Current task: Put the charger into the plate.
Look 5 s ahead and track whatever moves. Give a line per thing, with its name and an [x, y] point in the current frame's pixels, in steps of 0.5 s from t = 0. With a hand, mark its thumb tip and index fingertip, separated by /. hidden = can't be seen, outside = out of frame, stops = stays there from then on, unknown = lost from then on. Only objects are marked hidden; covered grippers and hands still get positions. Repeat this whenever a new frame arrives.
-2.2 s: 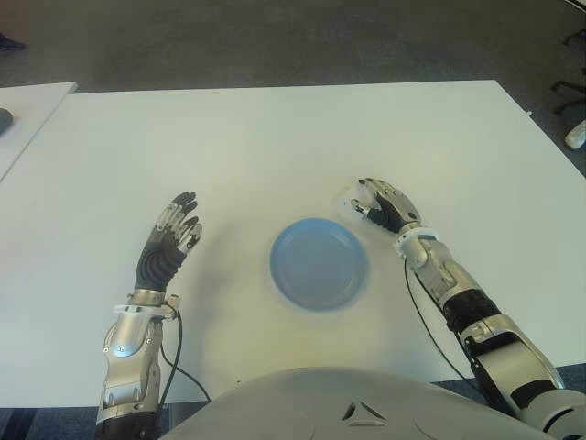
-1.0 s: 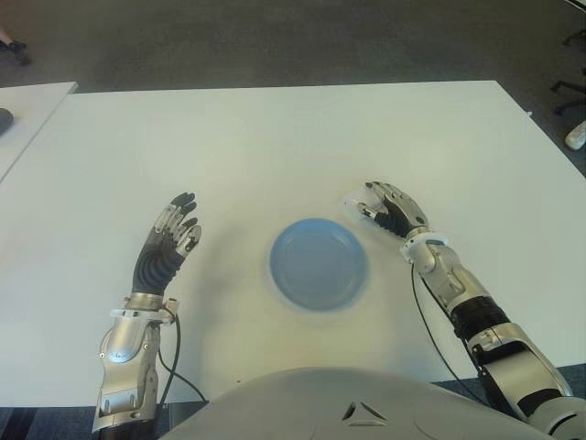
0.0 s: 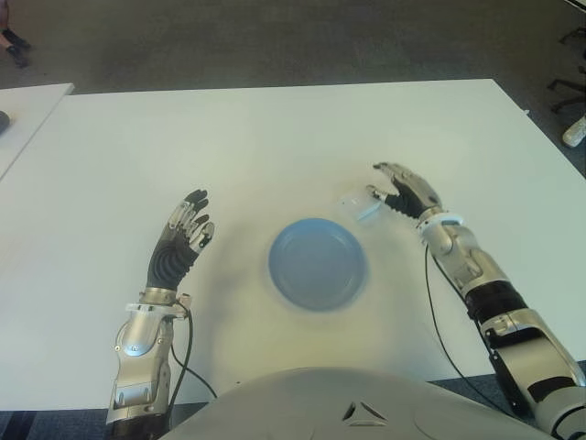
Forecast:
white charger: [361, 203] [361, 203] [361, 203] [361, 203] [361, 203] [361, 203] [360, 204] [358, 210] [355, 219] [353, 228] [353, 228]
blue plate: [318, 264] [318, 264] [318, 264] [318, 264] [318, 264] [318, 264] [318, 264] [316, 266] [310, 276] [303, 287] [293, 301]
left robot hand: [212, 223]/[200, 190] [215, 221]/[201, 189] [218, 221]/[205, 188] [221, 220]/[208, 188] [223, 221]/[209, 189] [220, 223]/[206, 190] [218, 225]/[204, 191] [217, 226]/[204, 192] [219, 228]/[205, 193] stops
right robot hand: [367, 187]/[374, 166] [369, 165]/[375, 141] [363, 177]/[366, 152] [357, 188]/[357, 163] [353, 203]/[350, 178] [353, 206]/[349, 183] [353, 208]/[349, 184] [353, 215]/[348, 190] [353, 229]/[347, 195] [353, 242]/[346, 200] [353, 241]/[346, 199]

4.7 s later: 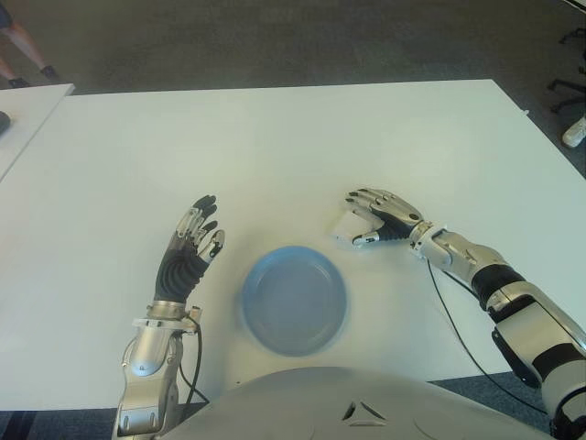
left robot hand: [223, 231]/[209, 195] [223, 229]/[209, 194] [223, 227]/[210, 192] [224, 224]/[210, 191] [226, 222]/[212, 189] [227, 221]/[213, 188] [227, 219]/[213, 186] [228, 219]/[215, 186] [229, 221]/[216, 187] [225, 230]/[218, 195] [221, 238]/[220, 202]
right robot hand: [353, 242]/[346, 200] [353, 241]/[346, 199] [353, 240]/[345, 197] [356, 228]/[349, 190] [359, 201]/[353, 172] [360, 204]/[355, 174] [361, 207]/[357, 175] [358, 214]/[354, 182] [355, 221]/[350, 190] [351, 225]/[346, 195] [348, 230]/[342, 201]

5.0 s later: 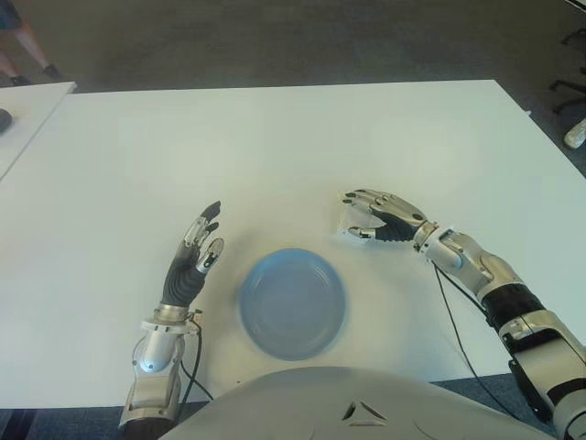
left robot hand: [221, 238]/[220, 202] [220, 240]/[219, 200] [219, 241]/[219, 199] [220, 242]/[220, 200] [220, 243]/[219, 200] [219, 244]/[218, 200] [218, 241]/[215, 194] [218, 237]/[213, 189] [218, 234]/[211, 184] [219, 231]/[210, 181] [220, 227]/[210, 178]
right robot hand: [348, 230]/[342, 201] [346, 232]/[341, 202] [345, 234]/[339, 204] [344, 237]/[338, 207] [344, 235]/[338, 206] [343, 233]/[339, 203] [343, 225]/[342, 193] [343, 216]/[345, 184] [343, 211]/[348, 177] [348, 215]/[349, 183] [352, 219]/[349, 189]

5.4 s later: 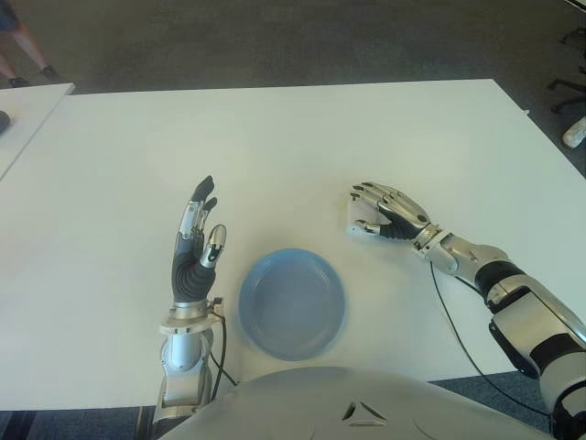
right robot hand: [355, 222]/[350, 194] [357, 226]/[351, 197] [358, 228]/[350, 200] [357, 231]/[348, 202] [352, 231]/[344, 199] [347, 227]/[338, 192] [346, 228]/[336, 192] [347, 233]/[335, 197] [350, 239]/[334, 203] [351, 244]/[333, 207] [355, 238]/[339, 203]

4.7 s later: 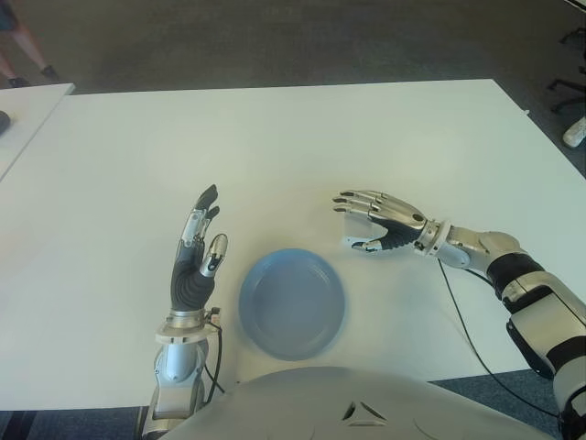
left robot hand: [223, 234]/[214, 184] [223, 234]/[215, 185] [223, 235]/[215, 186] [223, 236]/[215, 187] [224, 236]/[217, 187] [224, 236]/[218, 187] [224, 236]/[218, 187] [226, 236]/[222, 186] stops
right robot hand: [352, 246]/[333, 209] [358, 234]/[343, 198] [364, 221]/[354, 187] [371, 212]/[364, 179] [380, 213]/[378, 183] [387, 217]/[388, 188] [376, 227]/[381, 200] [368, 232]/[372, 204] [361, 236]/[363, 208] stops

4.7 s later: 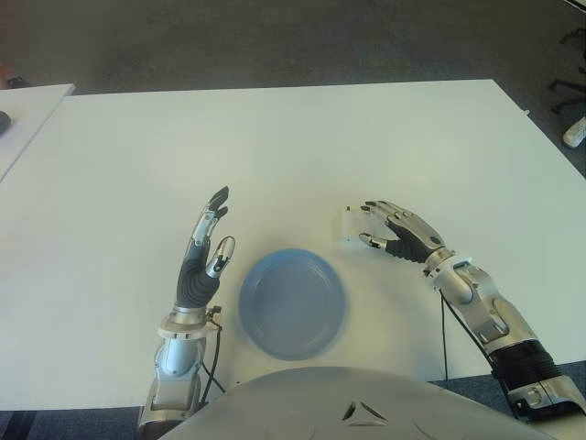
right robot hand: [359, 236]/[361, 208] [362, 236]/[361, 208] [365, 237]/[363, 208] [367, 241]/[363, 211] [365, 247]/[359, 217] [361, 252]/[354, 220] [358, 249]/[350, 218] [354, 235]/[347, 204] [353, 219]/[345, 183] [359, 226]/[341, 181] [364, 263]/[335, 221]

